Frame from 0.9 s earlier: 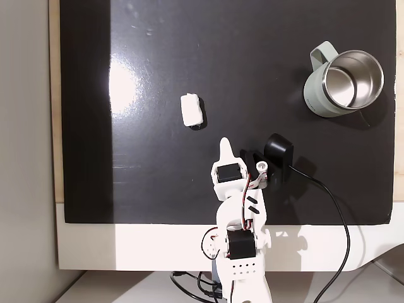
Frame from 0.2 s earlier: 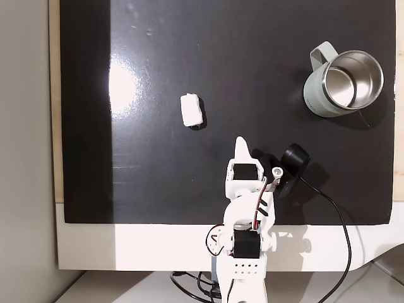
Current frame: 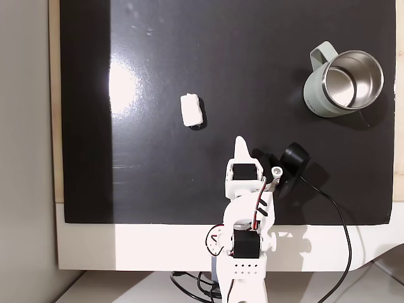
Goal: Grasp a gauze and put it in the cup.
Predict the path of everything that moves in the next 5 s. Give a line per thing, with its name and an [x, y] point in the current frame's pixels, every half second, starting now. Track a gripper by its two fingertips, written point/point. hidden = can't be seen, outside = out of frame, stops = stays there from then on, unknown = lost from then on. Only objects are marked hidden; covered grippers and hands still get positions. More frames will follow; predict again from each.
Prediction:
white gauze roll: [191, 110] [191, 110] [191, 110] hidden hidden hidden hidden hidden hidden [208, 93] [287, 91]
gripper: [242, 137]/[242, 137] [224, 135]/[226, 132] [217, 118]/[227, 106] [192, 105]/[223, 76] [177, 99]/[208, 71] [171, 104]/[198, 79] [181, 114]/[207, 91] [188, 111]/[198, 102] [192, 110]/[195, 107] [197, 90]/[202, 86] [289, 89]/[296, 86]

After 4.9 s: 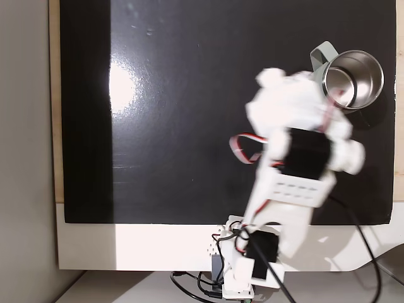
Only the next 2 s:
white gauze roll: [270, 88] [352, 102] [356, 91] [356, 82] [342, 81]
gripper: [268, 86]/[274, 83] [351, 103]/[358, 101] [370, 91]/[376, 89] [361, 84]/[377, 79] [360, 84]/[403, 69]

